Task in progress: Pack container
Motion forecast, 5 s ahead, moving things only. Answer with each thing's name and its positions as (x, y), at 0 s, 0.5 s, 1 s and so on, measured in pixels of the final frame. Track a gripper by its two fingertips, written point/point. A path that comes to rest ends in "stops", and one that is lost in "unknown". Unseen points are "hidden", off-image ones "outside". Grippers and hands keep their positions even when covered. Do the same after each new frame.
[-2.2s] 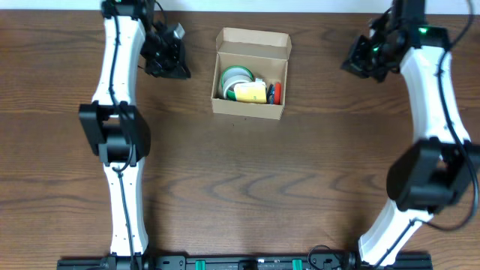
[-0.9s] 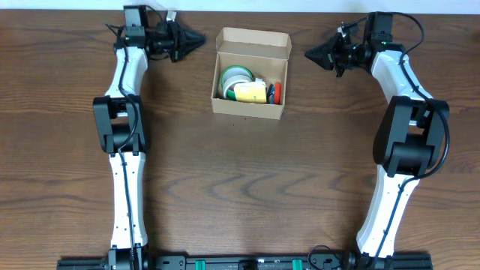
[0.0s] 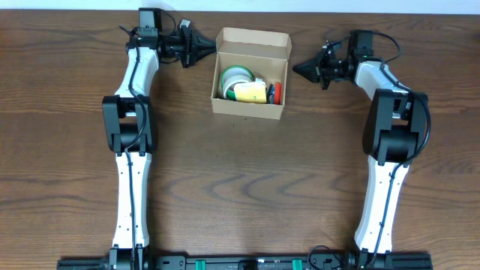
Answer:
cardboard box with hinged lid: (251, 73) (251, 68) (252, 64) (252, 59) (250, 68) (248, 77) (246, 86) stops
robot's left gripper: (216, 47)/(216, 45) (225, 50)/(225, 47) (227, 45)/(227, 44) (222, 29)/(222, 28) (222, 13)/(222, 13) (219, 21)/(219, 21) (209, 53)/(210, 52) (223, 52)/(224, 52) (224, 79)/(224, 79) (226, 91)/(227, 91) (219, 88)/(220, 88)
robot's right gripper: (295, 68)/(295, 68) (289, 58)/(289, 58) (285, 51)/(285, 51) (279, 47)/(279, 47) (273, 26)/(273, 26) (266, 35)/(266, 35) (262, 50)/(262, 50) (272, 73)/(272, 73) (280, 75)/(280, 75) (278, 94)/(278, 94) (278, 87)/(278, 87)

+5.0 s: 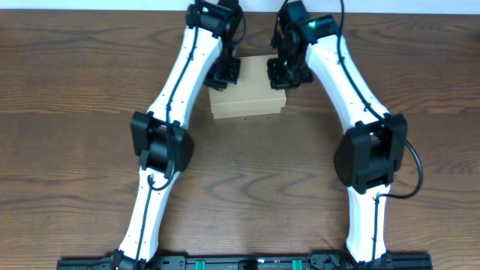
robot's left gripper: (219, 88)/(220, 88) (104, 36)/(127, 34) (43, 42)/(97, 30) stops
robot's right gripper: (278, 87)/(278, 87) (374, 0)/(374, 0) outside (371, 14)/(422, 21) (361, 25)/(409, 35) (360, 26)/(407, 36) (386, 58)/(440, 63) (351, 144)/(393, 147) (340, 155)/(377, 156) (332, 158)/(367, 159) (331, 158)/(365, 160)

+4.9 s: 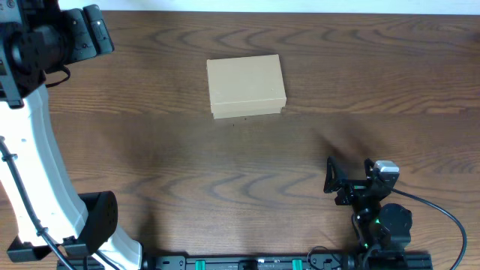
robot's left gripper: (45, 42)/(99, 30) (45, 42)/(99, 30) (45, 42)/(99, 30) (28, 85)/(87, 71) (9, 82)/(71, 67) (58, 137)/(106, 126) (68, 147)/(113, 137) (82, 148)/(124, 139) (97, 158)/(135, 148) stops

